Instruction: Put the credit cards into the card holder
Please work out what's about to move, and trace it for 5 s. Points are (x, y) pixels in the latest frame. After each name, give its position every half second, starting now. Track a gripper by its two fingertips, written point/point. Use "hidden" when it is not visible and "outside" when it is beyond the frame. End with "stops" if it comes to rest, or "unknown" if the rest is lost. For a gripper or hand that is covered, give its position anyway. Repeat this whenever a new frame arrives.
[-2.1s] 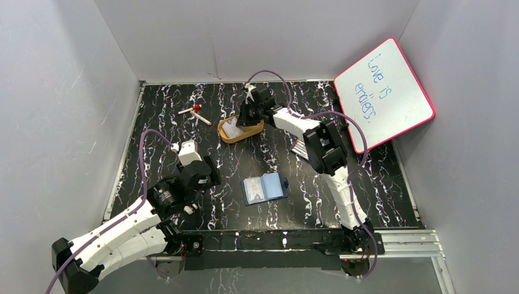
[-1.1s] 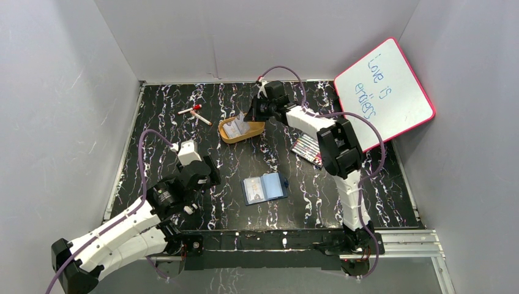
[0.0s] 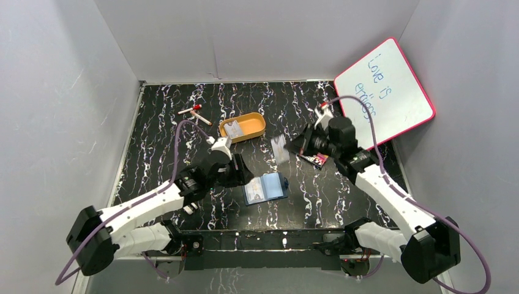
silver credit card: (280, 149) (281, 166) (282, 183) (281, 185) (281, 182) (286, 186) (283, 187) (278, 189) (268, 189) (266, 186) (271, 182)
robot's left gripper: (239, 177)/(252, 175) (244, 186)/(255, 185) (245, 189)/(254, 188) (245, 189)/(254, 188) (245, 189)/(253, 188) (244, 189)/(252, 188) stops
robot's right gripper: (285, 145)/(285, 145) (288, 175)/(288, 175) (287, 180)/(287, 180) (281, 185)/(281, 185) (282, 176)/(282, 176) (289, 182)/(289, 182) (287, 184)/(287, 184) (281, 185)/(281, 185) (271, 186)/(271, 186) (265, 183)/(265, 183) (275, 176)/(275, 176)

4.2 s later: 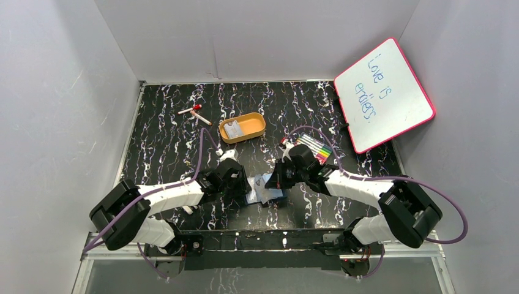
robot's left gripper: (242, 189)/(250, 188) (242, 189)/(249, 188) (239, 190)/(246, 189) (239, 190)/(245, 189) (239, 190)/(245, 189) (239, 190)/(244, 189) stops
robot's right gripper: (266, 186)/(266, 186) (271, 176)/(271, 176) (272, 179)/(272, 179) (269, 178)/(269, 178) (269, 181)/(269, 181) (269, 181)/(269, 181) (269, 180)/(269, 180) (268, 181)/(268, 181) (266, 181)/(266, 181) (268, 185)/(268, 185) (267, 187)/(267, 187)

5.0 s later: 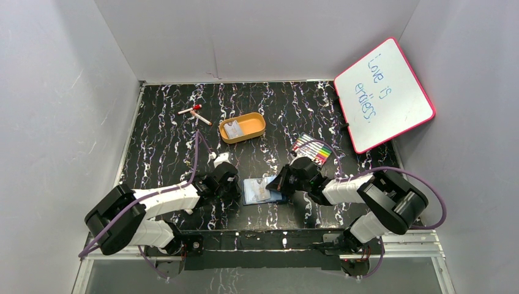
silver credit card: (262, 189) (258, 191) (256, 192) (255, 192) (255, 192) (255, 192) (255, 192) (255, 192) (253, 193) stops
robot's left gripper: (239, 191)/(241, 191) (240, 191)/(241, 190) (240, 191)/(242, 191) (241, 191)/(243, 191) (239, 192)/(241, 191) (233, 190)/(235, 190) (221, 185)/(232, 183) (219, 187)/(233, 184) (227, 195)/(243, 191) (237, 196)/(250, 193) (238, 195)/(245, 194)
robot's right gripper: (267, 187)/(267, 187) (262, 188)/(262, 188) (259, 189)/(263, 190) (256, 189)/(261, 190) (254, 186)/(264, 187) (259, 171)/(279, 169) (279, 177)/(297, 173) (280, 186)/(292, 183) (287, 186)/(289, 186) (286, 187)/(286, 187) (268, 184)/(268, 184)

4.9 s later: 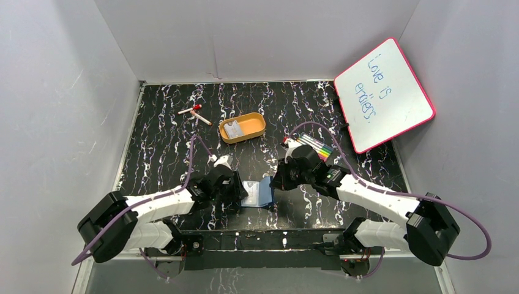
blue card holder: (257, 192) (253, 194) (251, 195) (253, 194) (255, 193) (258, 192) (256, 192) (251, 194) (247, 195) stops
robot's left gripper: (239, 195)/(247, 194) (237, 197)/(241, 196) (231, 198)/(235, 198) (228, 199)/(232, 198) (227, 198)/(231, 197) (229, 197)/(232, 196) (236, 194)/(239, 194) (238, 194)/(240, 194) (236, 195)/(238, 195) (224, 197)/(227, 196) (208, 183)/(219, 178)
robot's right gripper: (271, 185)/(271, 185) (253, 182)/(253, 182) (237, 188)/(241, 187) (231, 183)/(240, 180) (238, 166)/(249, 161) (290, 185)/(294, 185) (268, 192)/(272, 192) (254, 194)/(258, 193) (247, 195)/(254, 193) (242, 192)/(249, 191) (241, 192)/(248, 191)

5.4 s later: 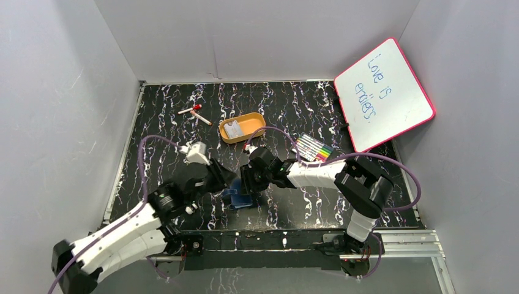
blue card holder: (242, 194) (242, 194) (242, 194) (240, 193) (240, 192) (240, 192) (239, 192) (239, 188) (244, 159) (257, 123) (272, 98)
robot's left gripper: (229, 176)/(235, 174) (238, 192)/(240, 191) (235, 193)/(236, 193) (233, 194)/(234, 194) (233, 194)/(234, 194) (233, 194)/(234, 194) (233, 194)/(234, 193) (231, 194)/(232, 194) (219, 163)/(234, 157) (226, 138)/(244, 127) (224, 123)/(237, 105)
robot's right gripper: (241, 192)/(248, 190) (241, 192)/(248, 190) (239, 192)/(249, 190) (247, 193)/(258, 191) (244, 194)/(254, 194) (243, 194)/(250, 195) (241, 196)/(245, 197) (242, 196)/(243, 196) (248, 162)/(249, 161) (267, 136)/(269, 134) (281, 104)/(283, 102)

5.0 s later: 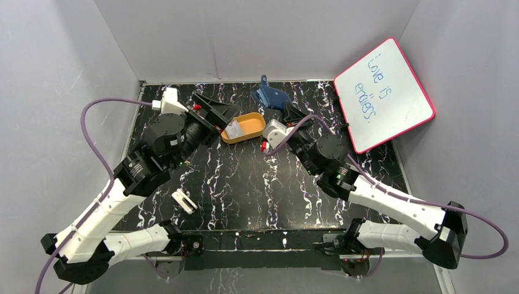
blue card holder: (273, 97) (273, 98) (271, 99) (267, 100) (248, 111) (232, 146) (238, 162) (244, 178) (245, 181) (244, 164) (245, 152)
robot's left gripper: (226, 123)/(239, 105) (247, 120)/(262, 102) (256, 115)/(269, 101) (264, 104)/(265, 102) (242, 108)/(244, 107) (227, 153)/(228, 156) (236, 190)/(236, 194) (241, 188)/(240, 193) (240, 183)/(240, 190) (233, 158)/(240, 184) (247, 147)/(247, 161)
robot's right gripper: (282, 104)/(283, 102) (282, 101)/(283, 100) (278, 102)/(279, 100) (277, 103)/(278, 101) (258, 116)/(272, 90) (254, 163)/(263, 134) (268, 194)/(265, 164) (260, 199)/(256, 177) (255, 187)/(255, 187) (252, 170)/(252, 170) (254, 157)/(254, 157)

